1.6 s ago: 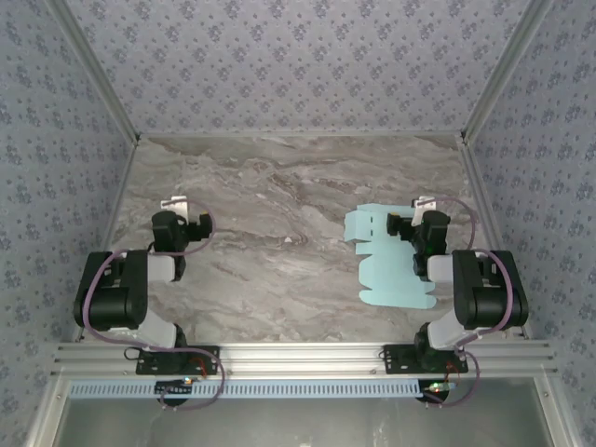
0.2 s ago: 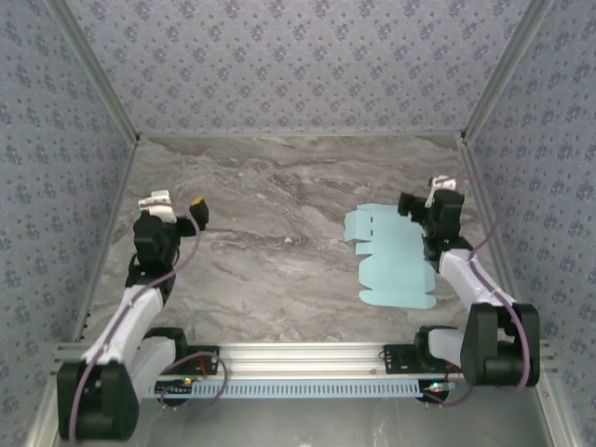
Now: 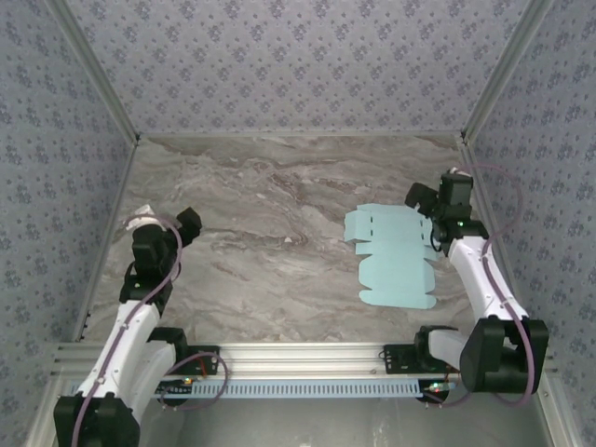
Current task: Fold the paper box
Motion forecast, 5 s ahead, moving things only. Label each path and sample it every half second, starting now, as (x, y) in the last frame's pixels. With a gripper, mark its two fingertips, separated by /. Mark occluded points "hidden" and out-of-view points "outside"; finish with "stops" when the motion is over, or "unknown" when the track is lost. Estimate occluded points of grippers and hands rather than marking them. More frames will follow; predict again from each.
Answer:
light blue paper box: (395, 253) (359, 247) (322, 240) (309, 237) (309, 237) (299, 243) (284, 253) (275, 259) (273, 257) (282, 221) (347, 119)
robot's left gripper: (161, 227)/(188, 211) (213, 234)/(243, 225) (219, 239)/(249, 231) (222, 245)/(250, 237) (260, 245)/(288, 243) (258, 251)/(286, 248) (247, 247)/(276, 244) (249, 256)/(278, 252) (248, 252)/(277, 247) (228, 211)/(258, 204) (206, 215)/(236, 204)
robot's right gripper: (418, 192)/(450, 207) (420, 228)/(442, 252) (348, 246)/(375, 256) (306, 236)/(335, 237) (353, 192)/(376, 199) (335, 203)/(351, 209) (327, 240)/(339, 248) (318, 246)/(325, 250) (320, 250)/(321, 251) (321, 228)/(321, 228) (357, 151)/(358, 150)

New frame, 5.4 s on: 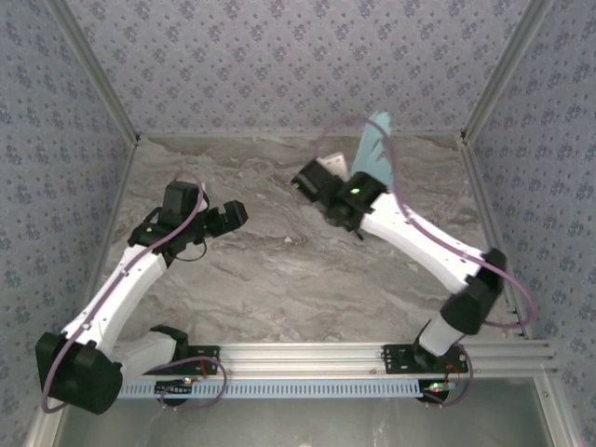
light blue paper box: (373, 160) (372, 224) (373, 221) (374, 221) (374, 221) (364, 234) (337, 264) (326, 275) (325, 274) (322, 272) (324, 270)
robot's left gripper: (214, 226)/(242, 214) (223, 241)/(245, 226) (231, 249)/(253, 235) (230, 249)/(252, 235) (229, 249)/(252, 235) (228, 250)/(251, 236) (231, 250)/(254, 236) (262, 237)/(288, 233) (283, 238)/(299, 240) (287, 234)/(287, 234) (280, 237)/(280, 237)
robot's right gripper: (343, 196)/(351, 193) (309, 210)/(327, 204) (348, 258)/(359, 243) (315, 254)/(319, 249) (315, 233)/(326, 223) (327, 254)/(330, 251) (266, 236)/(279, 237) (333, 212)/(345, 216) (357, 225)/(372, 233) (334, 233)/(349, 239) (281, 253)/(310, 253)

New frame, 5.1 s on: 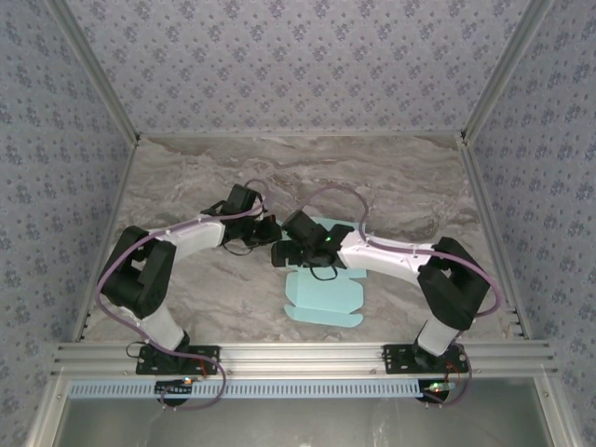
light blue paper box: (324, 269) (325, 266) (325, 263) (324, 263) (324, 264) (321, 259) (323, 258) (331, 250) (339, 240) stops
robot's left gripper: (281, 237)/(281, 237) (283, 233)/(283, 233) (278, 234)/(278, 234) (279, 232)/(279, 232) (280, 235)/(280, 235) (275, 234)/(275, 234) (269, 235)/(271, 235) (256, 232)/(270, 234) (256, 234)/(273, 240) (276, 236)/(289, 245) (291, 235)/(302, 244)
robot's right gripper: (279, 256)/(309, 256) (292, 253)/(319, 255) (302, 249)/(329, 254) (312, 222)/(332, 239) (329, 201)/(339, 233) (314, 201)/(319, 220) (311, 210)/(313, 215) (312, 209)/(312, 210) (317, 213)/(317, 213) (317, 209)/(318, 210) (322, 215)/(322, 216)

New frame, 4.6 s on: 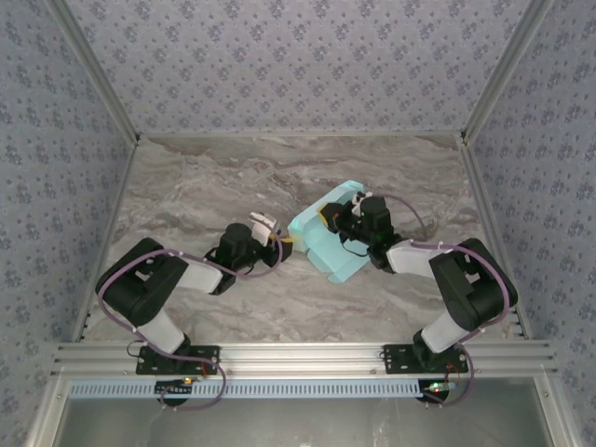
light blue paper box: (337, 232) (341, 237) (342, 242) (340, 251) (338, 256) (337, 255) (335, 255) (332, 254) (329, 254) (327, 255) (326, 259)
robot's left gripper: (280, 232)/(293, 240) (291, 235)/(303, 243) (301, 234)/(310, 240) (305, 229)/(311, 232) (313, 225)/(315, 226) (313, 224)/(315, 225) (313, 223)/(318, 225) (311, 221)/(319, 226) (300, 215)/(313, 223) (308, 217)/(319, 225) (316, 222)/(319, 225)
robot's right gripper: (318, 210)/(318, 210) (324, 217)/(324, 217) (322, 220)/(322, 220) (327, 228)/(327, 229) (335, 234)/(336, 239) (356, 225)/(366, 240) (345, 202)/(365, 204) (337, 219)/(352, 217) (334, 222)/(347, 220) (332, 222)/(344, 221) (328, 231)/(339, 231)

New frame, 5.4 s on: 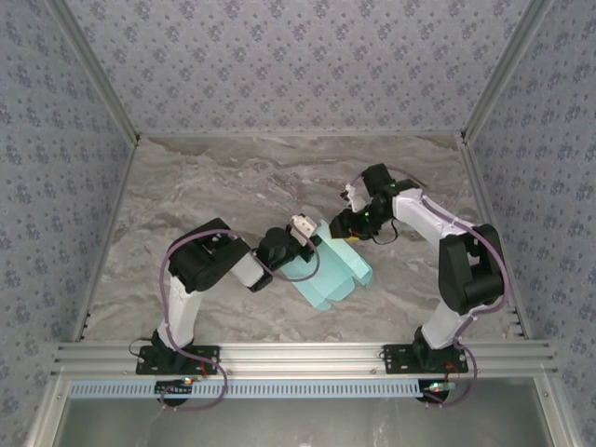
light blue paper box: (326, 264) (326, 265) (325, 266) (328, 268) (332, 270) (332, 270) (331, 271) (332, 271) (339, 269) stops
robot's left gripper: (322, 227)/(323, 229) (320, 229)/(325, 234) (324, 233)/(325, 234) (324, 233)/(325, 234) (330, 237)/(331, 238) (323, 236)/(330, 244) (326, 233)/(328, 236) (330, 230)/(331, 232) (330, 228)/(331, 229) (330, 226)/(332, 228) (334, 226)/(335, 227)
robot's right gripper: (330, 237)/(342, 238) (336, 237)/(345, 240) (334, 239)/(342, 243) (334, 238)/(342, 243) (339, 229)/(349, 237) (336, 226)/(349, 232) (330, 231)/(341, 234) (331, 230)/(341, 233) (332, 226)/(342, 230) (332, 226)/(341, 230) (337, 225)/(346, 230)

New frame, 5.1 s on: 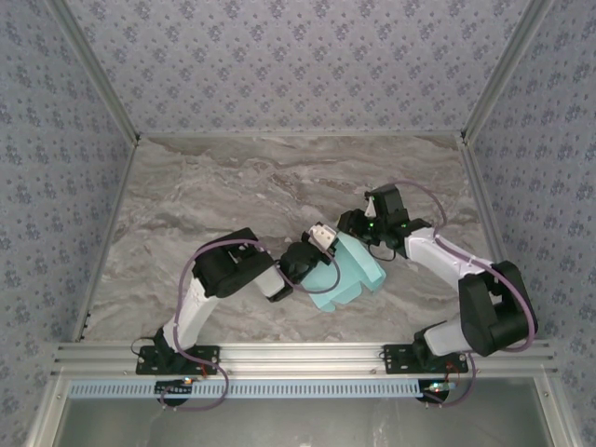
light blue paper box: (341, 268) (327, 258) (306, 242) (288, 233) (288, 238) (291, 237) (294, 233) (293, 235) (290, 237) stops
robot's left gripper: (335, 226)/(336, 227) (327, 228)/(328, 229) (289, 214)/(290, 214) (269, 206)/(270, 206) (272, 213)/(274, 213) (279, 216)/(280, 216) (282, 217)/(283, 217) (281, 216)/(282, 216) (279, 215)/(280, 215) (279, 215)/(280, 215) (275, 214)/(276, 214)
robot's right gripper: (338, 225)/(348, 230) (344, 220)/(360, 226) (367, 234)/(390, 229) (352, 240)/(368, 225) (332, 253)/(344, 229) (330, 245)/(343, 224) (328, 237)/(339, 222) (321, 245)/(337, 224) (342, 240)/(362, 219) (331, 236)/(340, 225) (316, 230)/(324, 223)

